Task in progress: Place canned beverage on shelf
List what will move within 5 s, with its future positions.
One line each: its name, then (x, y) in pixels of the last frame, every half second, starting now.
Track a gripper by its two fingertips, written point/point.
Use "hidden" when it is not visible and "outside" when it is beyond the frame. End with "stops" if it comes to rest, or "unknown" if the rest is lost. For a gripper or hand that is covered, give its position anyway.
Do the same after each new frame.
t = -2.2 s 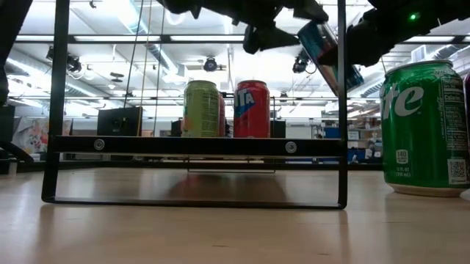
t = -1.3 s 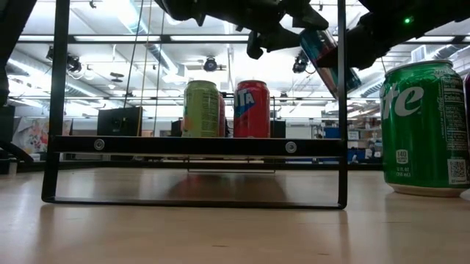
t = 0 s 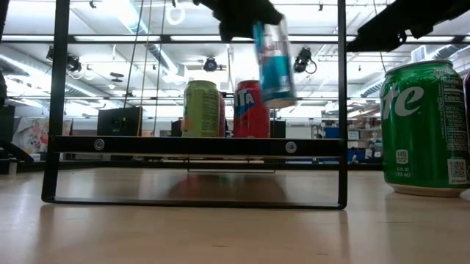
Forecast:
blue and silver Red Bull can: (275, 62) (229, 77) (208, 81) (194, 81) (188, 89) (185, 98) (191, 100) (196, 103) stops
robot's left gripper: (275, 37)/(281, 21) (244, 51)/(237, 36) (229, 59)/(220, 46) (204, 51)/(194, 40) (202, 55)/(187, 45) (202, 70)/(183, 63) (208, 74)/(190, 67) (213, 80)/(197, 74) (219, 63)/(203, 55) (225, 39)/(210, 23) (227, 25)/(220, 11)
robot's right gripper: (357, 35)/(346, 50) (354, 44)/(343, 57) (352, 56)/(343, 68) (347, 55)/(339, 69) (335, 61)/(334, 73) (330, 57)/(331, 74) (326, 67)/(327, 81) (325, 67)/(327, 81) (325, 67)/(327, 81) (330, 46)/(326, 68) (372, 40)/(347, 68)

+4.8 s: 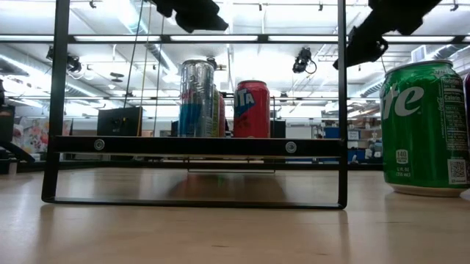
green Sprite can: (424, 128) (424, 128) (420, 129) (420, 129) (397, 131) (345, 93) (296, 78) (258, 95) (257, 102) stops
robot's left gripper: (228, 27)/(218, 12) (226, 26)/(221, 11) (226, 26)/(220, 12) (226, 26)/(220, 12) (227, 26)/(221, 11) (227, 25)/(220, 9) (227, 21)/(221, 1) (226, 22)/(221, 1) (226, 22)/(221, 1) (225, 25)/(220, 4) (223, 28)/(217, 8)
robot's right gripper: (351, 43)/(334, 68) (404, 64)/(368, 88) (406, 50)/(371, 81) (426, 81)/(382, 103) (396, 98)/(372, 112) (362, 62)/(341, 81) (298, 43)/(286, 60) (259, 71)/(251, 80) (255, 74)/(248, 85) (272, 31)/(261, 48) (404, 13)/(362, 51)

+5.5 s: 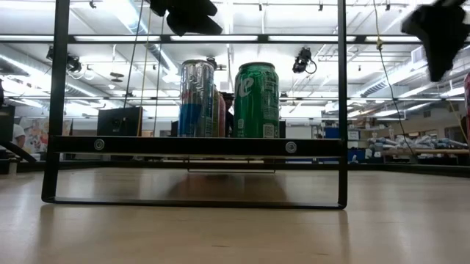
red Coca-Cola can: (469, 121) (466, 120) (461, 118) (419, 99) (386, 65) (319, 59) (281, 78) (274, 83) (267, 84) (261, 86) (261, 86)
robot's left gripper: (222, 31)/(215, 12) (218, 35)/(211, 17) (223, 29)/(217, 10) (243, 15)/outside (253, 21)/outside (232, 23)/(224, 5) (199, 40)/(184, 32) (200, 39)/(186, 30) (200, 39)/(186, 30) (204, 35)/(189, 29) (192, 3)/outside
robot's right gripper: outside/(436, 82) outside outside/(466, 132) (442, 101)/(401, 111) (404, 62)/(366, 81) (336, 52)/(309, 74) (293, 71)/(277, 91) (289, 77)/(271, 98) (279, 73)/(271, 95) (274, 58)/(279, 87) (283, 19)/(284, 45)

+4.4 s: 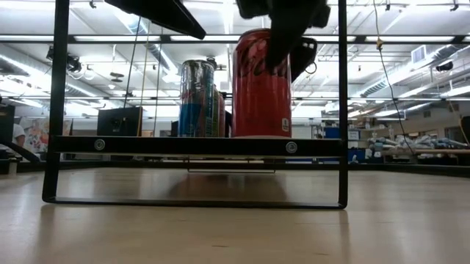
robot's left gripper: (204, 36)/(189, 29) (196, 5)/outside outside outside (160, 7)/outside (150, 34)/(145, 15) (137, 34)/(129, 13) (131, 35)/(121, 14) (128, 43)/(117, 23) (126, 47)/(113, 31) (126, 48)/(114, 31)
robot's right gripper: (272, 65)/(278, 93) (281, 22)/(283, 49) (286, 18)/(288, 43) (307, 14)/(306, 37) (328, 15)/(325, 37) (348, 36)/(345, 58) (363, 27)/(359, 52) (362, 31)/(359, 53) (359, 55)/(360, 75) (356, 70)/(361, 89) (356, 70)/(360, 89)

